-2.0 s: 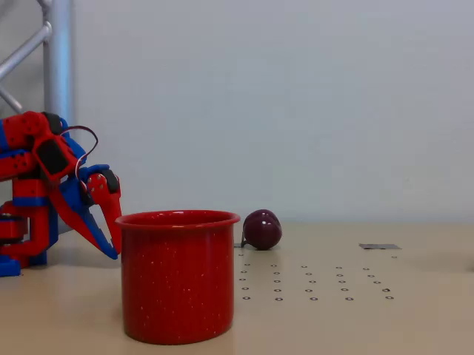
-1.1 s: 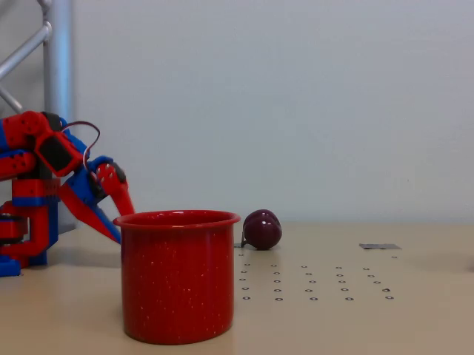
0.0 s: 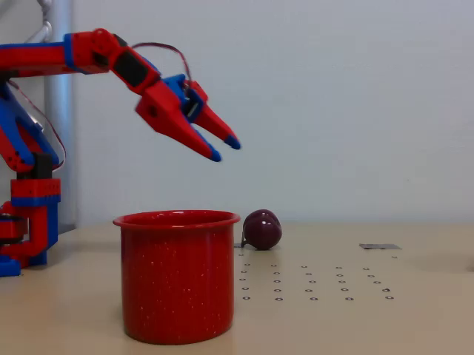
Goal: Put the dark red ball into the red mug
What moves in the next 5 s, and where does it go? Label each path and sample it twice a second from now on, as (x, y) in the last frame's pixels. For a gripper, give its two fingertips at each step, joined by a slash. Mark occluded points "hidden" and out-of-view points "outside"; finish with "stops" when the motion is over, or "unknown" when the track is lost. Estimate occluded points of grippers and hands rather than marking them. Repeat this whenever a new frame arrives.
dark red ball: (262, 229) (262, 229) (262, 229) (262, 229) (265, 229) (270, 225) (265, 224) (268, 224) (270, 224) (268, 224) (273, 224)
gripper: (225, 165)/(242, 153) (258, 175)/(255, 172) (269, 184)/(253, 188) (270, 207)/(254, 208) (272, 220)/(254, 220) (264, 229)/(244, 227) (270, 223)/(248, 221) (269, 214)/(246, 212) (277, 219)/(254, 216) (290, 214)/(265, 214) (290, 220)/(264, 219)

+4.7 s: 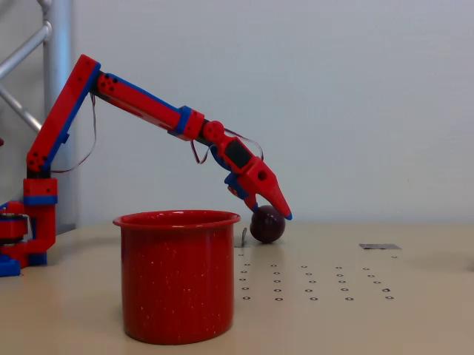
dark red ball: (267, 224) (277, 225) (286, 225) (295, 226) (284, 226) (295, 226) (289, 226) (283, 227) (276, 228) (259, 178) (240, 134)
gripper: (289, 216)/(264, 216) (290, 223)/(265, 223) (293, 230)/(268, 229) (297, 227)/(272, 227) (304, 219)/(278, 220) (310, 221)/(286, 222) (312, 224)/(289, 225) (307, 230)/(284, 230) (289, 233)/(275, 226) (269, 192)/(266, 184) (245, 137)/(257, 131)

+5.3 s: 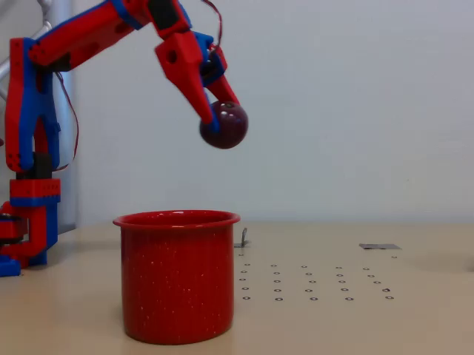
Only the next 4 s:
dark red ball: (224, 125) (197, 144) (180, 168) (167, 180) hidden hidden hidden hidden hidden
gripper: (219, 130)/(243, 126) (183, 145)/(226, 143) (166, 167)/(218, 166) (147, 195)/(208, 193) (186, 172)/(202, 168) (169, 144)/(169, 144) (122, 255)/(122, 255) (117, 261)/(117, 261) (117, 261)/(117, 261)

